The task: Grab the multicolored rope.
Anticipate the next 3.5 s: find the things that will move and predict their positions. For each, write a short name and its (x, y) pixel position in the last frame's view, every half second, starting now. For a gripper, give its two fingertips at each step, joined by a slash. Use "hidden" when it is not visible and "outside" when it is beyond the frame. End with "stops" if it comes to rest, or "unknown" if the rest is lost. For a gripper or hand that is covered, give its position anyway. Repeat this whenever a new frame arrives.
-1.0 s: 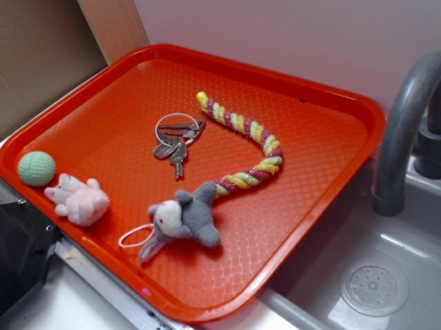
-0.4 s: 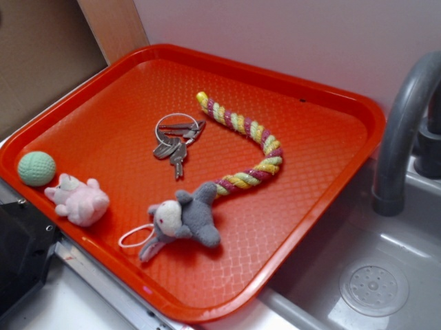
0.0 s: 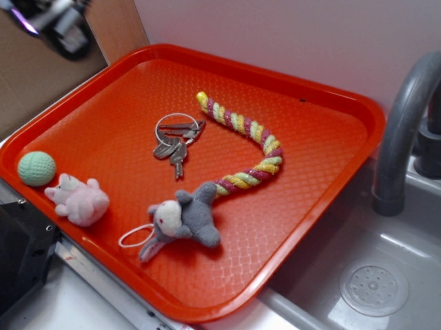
multicolored twisted rope: (247, 147) (247, 147) (247, 147) (247, 147) (247, 147) (239, 138) (206, 106) (173, 73)
robot's right gripper: (57, 24)/(88, 38) (169, 89)/(201, 117) (203, 121)/(237, 149) (227, 146)/(259, 176) (240, 160)/(269, 194) (247, 166)/(264, 185) (235, 161)/(247, 176) (175, 64)/(190, 71)

